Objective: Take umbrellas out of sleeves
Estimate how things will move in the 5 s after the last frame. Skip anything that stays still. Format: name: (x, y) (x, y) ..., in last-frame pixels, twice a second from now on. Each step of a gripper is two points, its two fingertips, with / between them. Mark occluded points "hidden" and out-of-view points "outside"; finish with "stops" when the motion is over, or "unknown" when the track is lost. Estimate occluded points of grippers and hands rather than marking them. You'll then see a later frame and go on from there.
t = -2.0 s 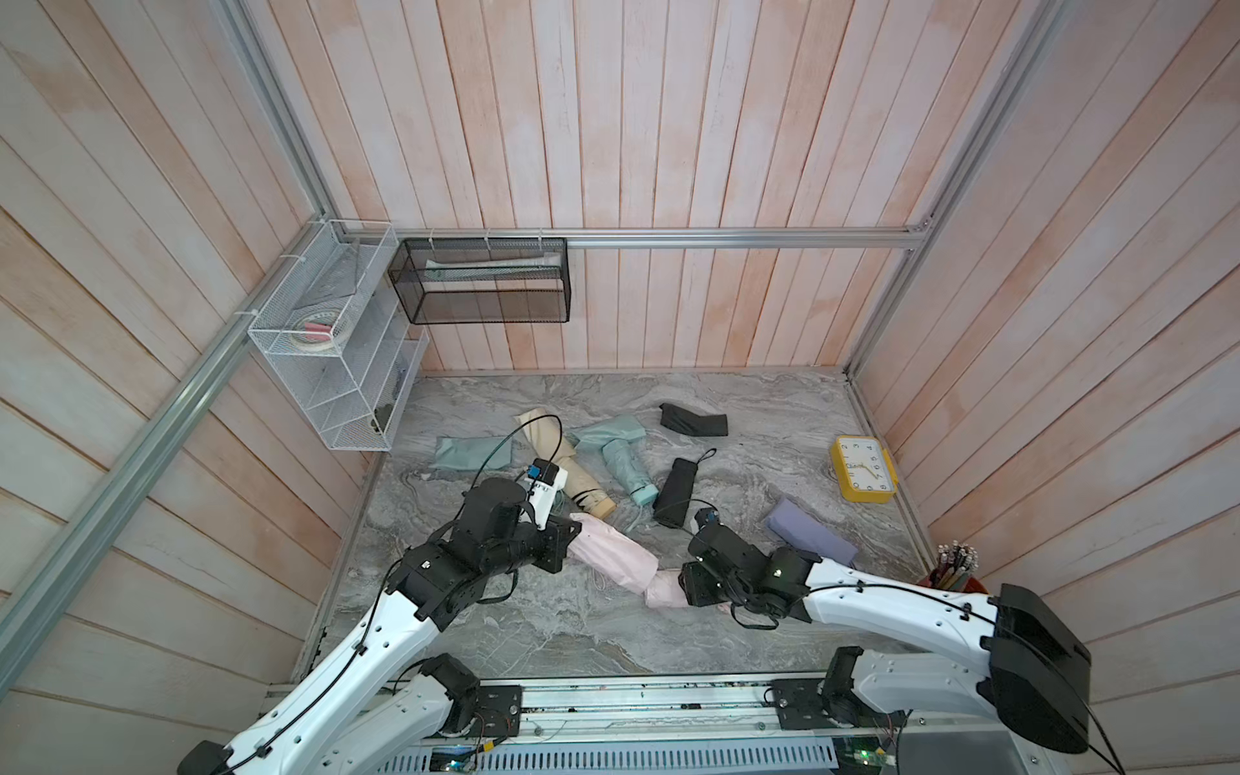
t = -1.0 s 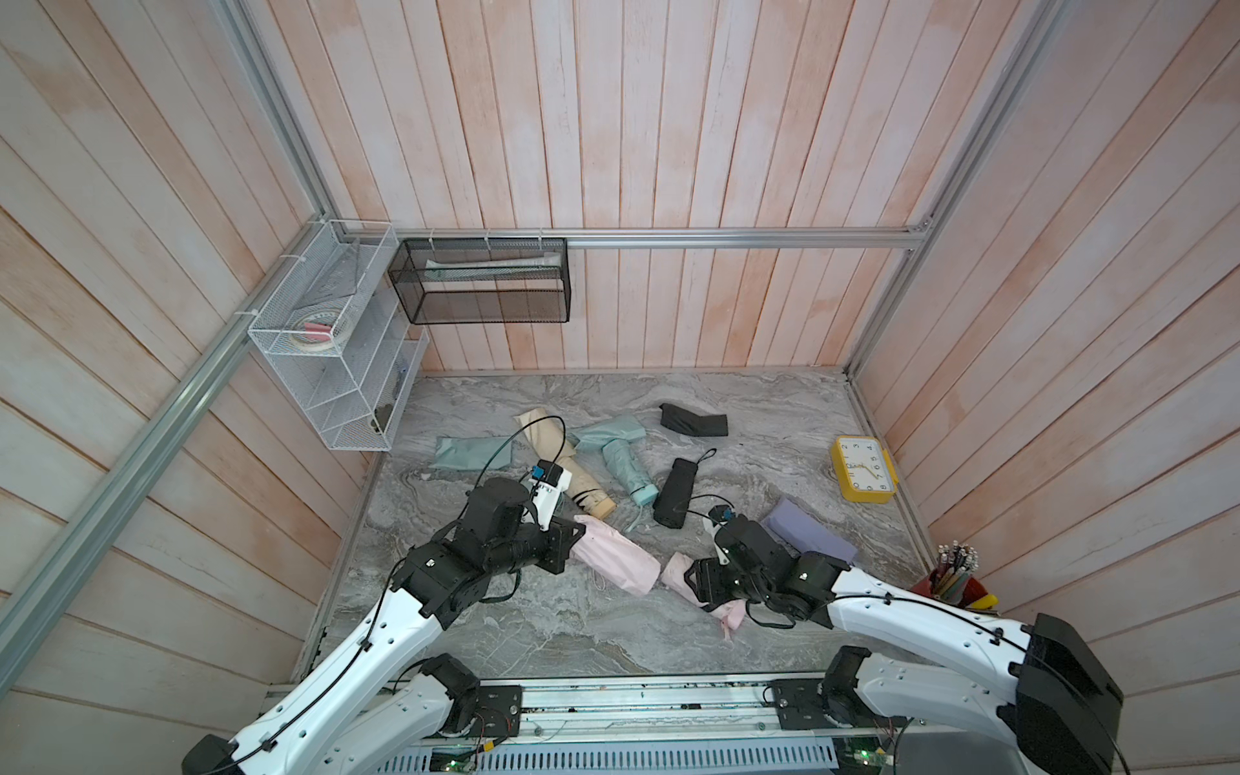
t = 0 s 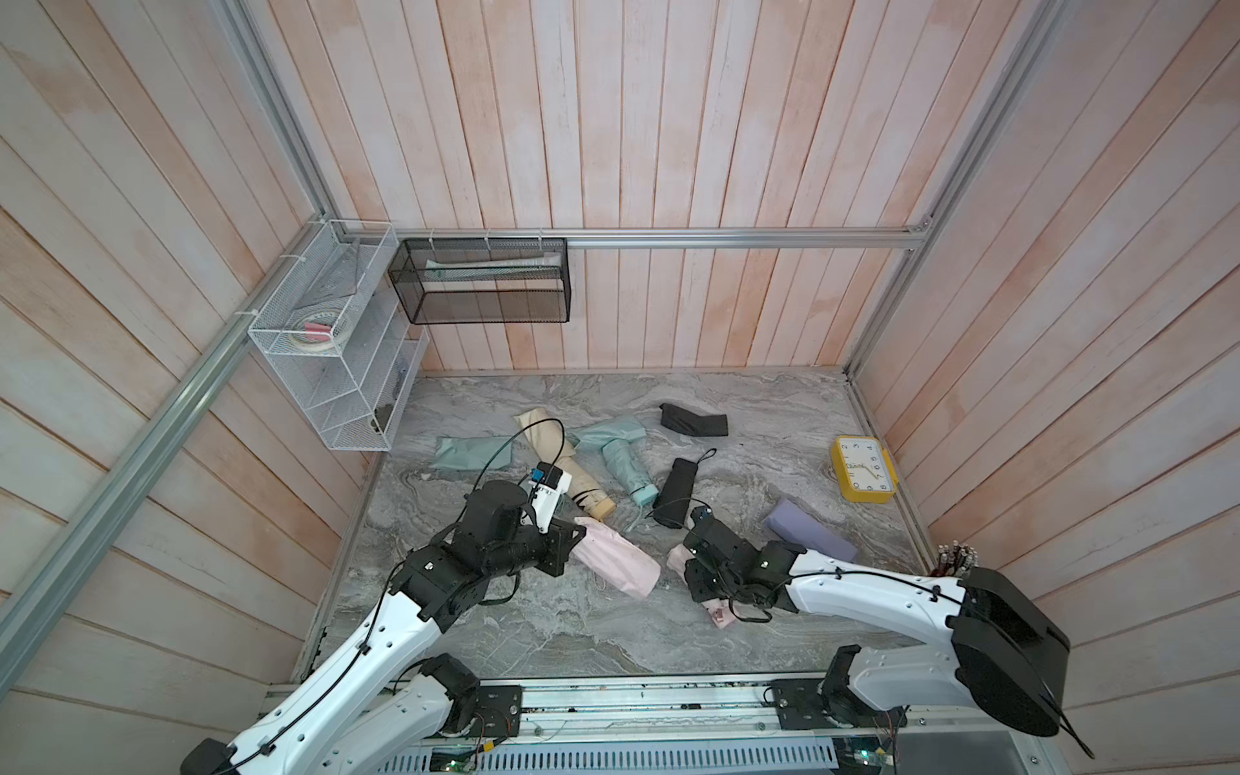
pink umbrella sleeve: (614, 556) (619, 560) (627, 560) (652, 538) (698, 481) (714, 465) (711, 484) stops
pink folded umbrella: (699, 585) (736, 547) (748, 501) (742, 480) stops
purple umbrella sleeve: (812, 533) (811, 537) (808, 542) (806, 541) (805, 540) (802, 537) (803, 537) (805, 537) (806, 537) (789, 544) (743, 562)
left gripper: (585, 525)/(587, 531) (589, 528)/(591, 534) (599, 526)/(600, 532) (628, 504)/(629, 509) (679, 447)/(677, 452) (703, 431)/(699, 438) (704, 464)/(702, 478) (712, 504)/(712, 521) (705, 512)/(707, 527) (672, 522)/(681, 536) (641, 536)/(655, 551)
right gripper: (690, 589)/(692, 564) (725, 551)/(734, 528) (737, 505)/(751, 487) (743, 500)/(753, 483) (777, 526)/(778, 505) (787, 526)/(791, 504) (786, 527)/(790, 505) (789, 525)/(800, 503) (792, 520)/(807, 497) (775, 528)/(791, 505) (731, 558)/(742, 534)

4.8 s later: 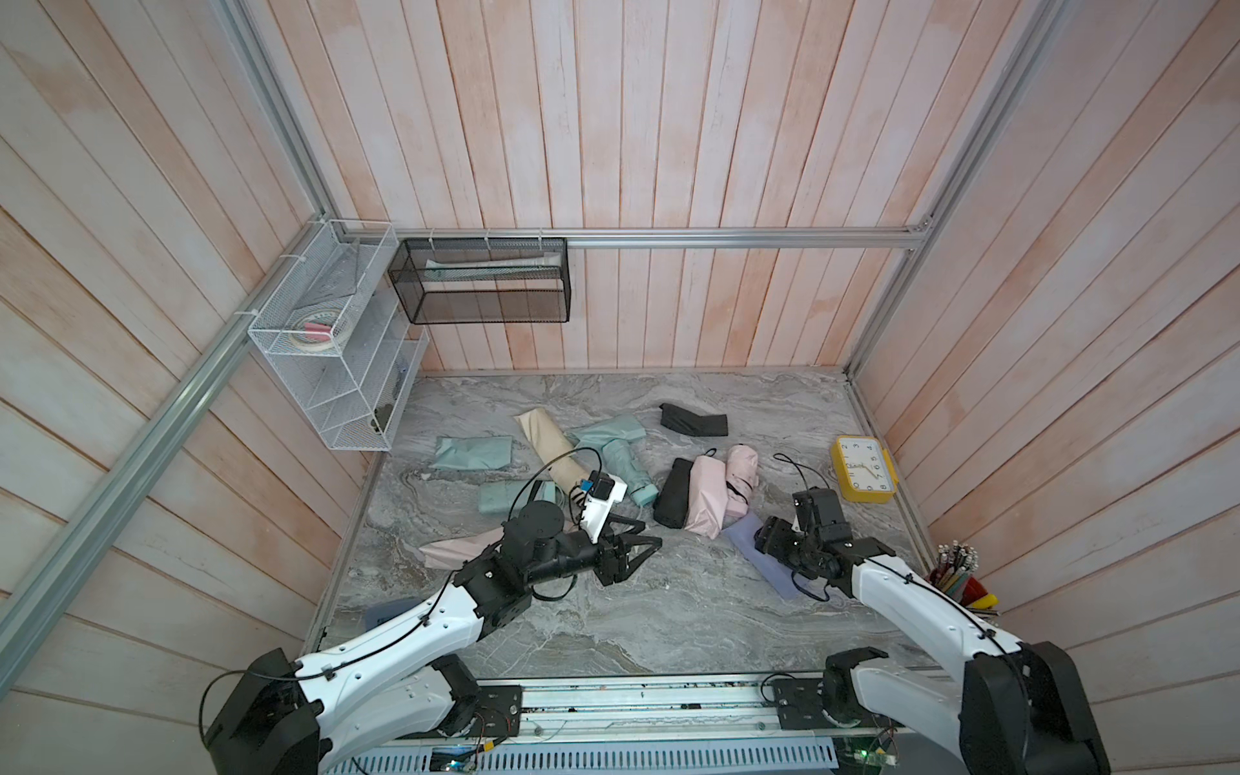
purple umbrella sleeve: (765, 554) (709, 573) (699, 562) (684, 562) (648, 576) (633, 582) (632, 585) (633, 585) (632, 585) (641, 585) (643, 585)
left gripper: (645, 523)/(663, 542) (635, 556)/(643, 564) (634, 561)/(641, 568) (634, 565)/(639, 572) (624, 565)/(625, 575) (612, 564)/(613, 573) (614, 562)/(615, 570) stops
right gripper: (756, 544)/(769, 521) (694, 579)/(701, 554) (695, 565)/(702, 541) (686, 561)/(692, 537) (643, 580)/(651, 557) (627, 580)/(647, 579) (651, 601)/(672, 598) (665, 636)/(677, 622) (656, 642)/(665, 623) (701, 634)/(701, 610) (716, 630)/(714, 605)

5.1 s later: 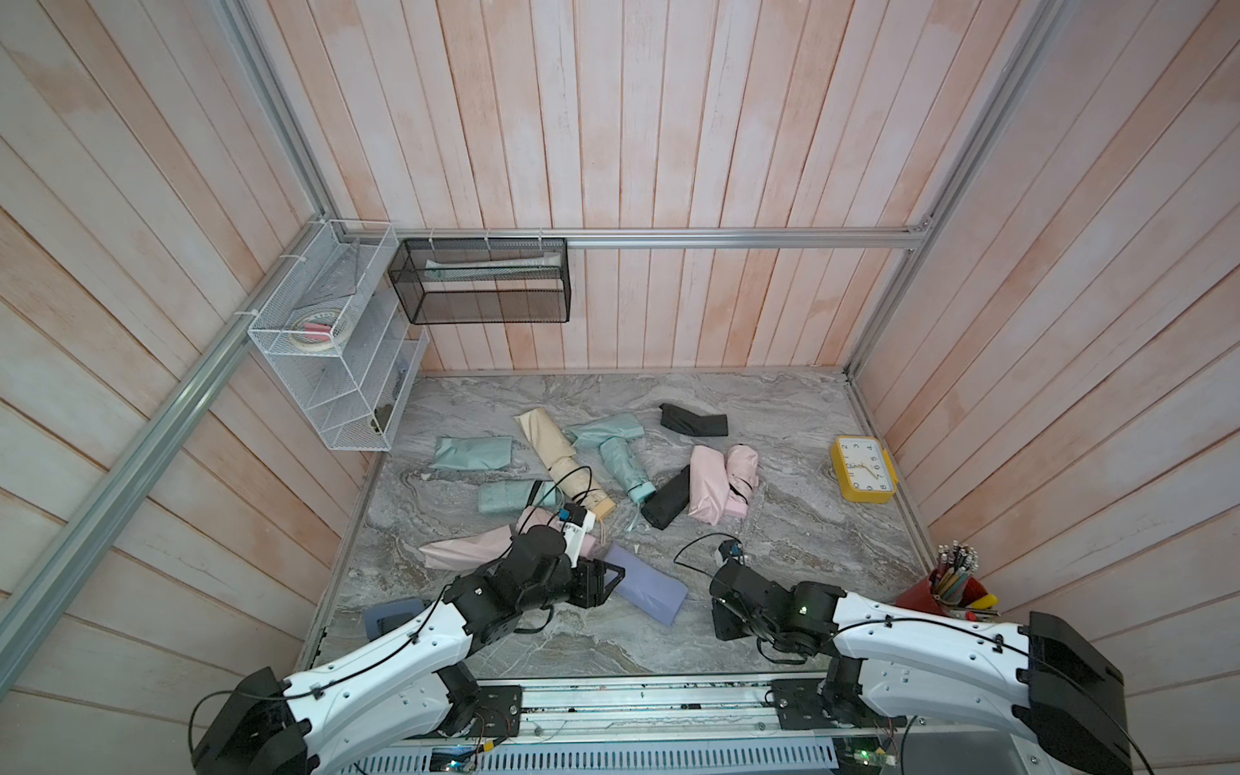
left gripper: (622, 566)/(624, 573) (641, 552)/(632, 568) (628, 566)/(621, 581) (618, 577)/(612, 591) (614, 583)/(608, 599) (616, 583)/(610, 597) (618, 569)/(612, 583) (620, 558)/(614, 572) (614, 546)/(608, 558) stops
right gripper: (717, 630)/(715, 604) (728, 620)/(730, 595) (728, 623)/(729, 597) (728, 626)/(728, 599) (730, 628)/(728, 601) (730, 628)/(728, 601) (722, 635)/(716, 609) (715, 641)/(705, 616) (717, 643)/(705, 618) (719, 655)/(707, 630) (701, 642)/(687, 618)

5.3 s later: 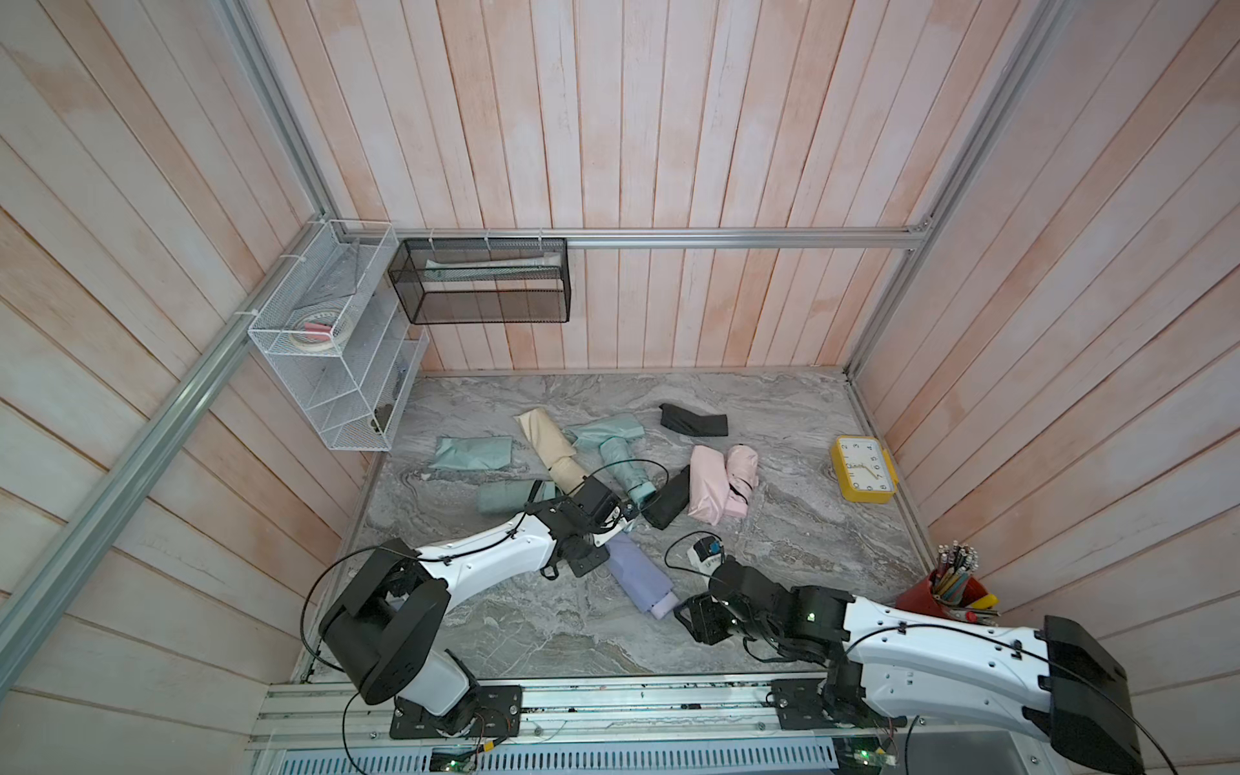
purple umbrella sleeve: (637, 568) (637, 568) (637, 568) (638, 568) (641, 567) (643, 565) (642, 563) (641, 562) (643, 551) (648, 551) (666, 561)
purple folded umbrella: (643, 579) (643, 579) (643, 579) (651, 585) (661, 591) (675, 590) (690, 586) (705, 583) (722, 559) (734, 548) (745, 540)
right gripper: (690, 634)/(674, 610) (682, 626)/(677, 607) (674, 618)/(680, 604) (689, 625)/(693, 609) (702, 627)/(706, 611) (715, 621)/(719, 604) (731, 613)/(736, 594) (746, 604)/(752, 583) (758, 585)/(768, 566) (767, 576)/(778, 557) (778, 568)/(790, 547)

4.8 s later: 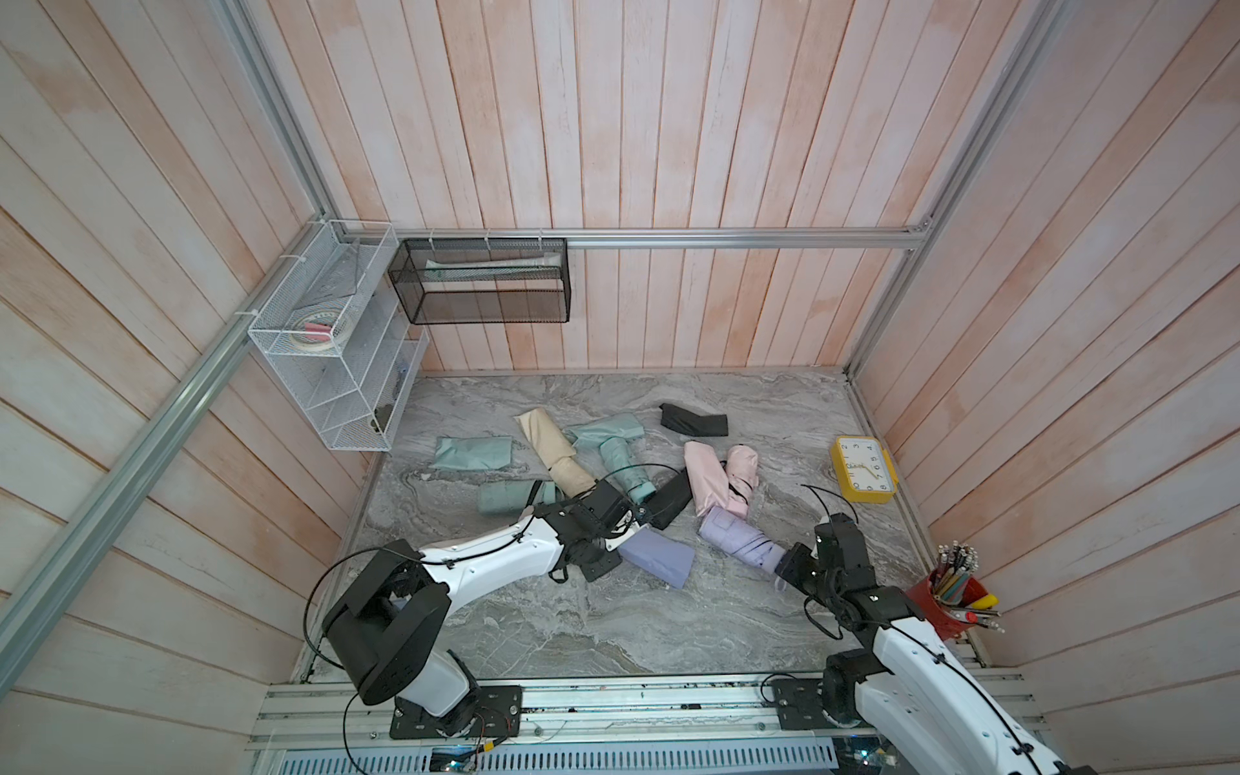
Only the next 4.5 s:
purple umbrella sleeve: (655, 554) (682, 570) (702, 577) stops
left gripper: (626, 546)/(620, 560) (655, 548)/(649, 562) (676, 544)/(672, 557) (597, 534)/(614, 535) (494, 524)/(537, 508) (428, 511)/(486, 487) (417, 494)/(475, 473) (435, 478)/(490, 468) (444, 460)/(501, 458) (448, 461)/(506, 461)
right gripper: (775, 572)/(787, 552) (781, 563)/(795, 539) (784, 560)/(792, 537) (790, 533)/(812, 519) (798, 499)/(840, 497) (799, 480)/(853, 483) (792, 482)/(845, 480) (803, 462)/(859, 467) stops

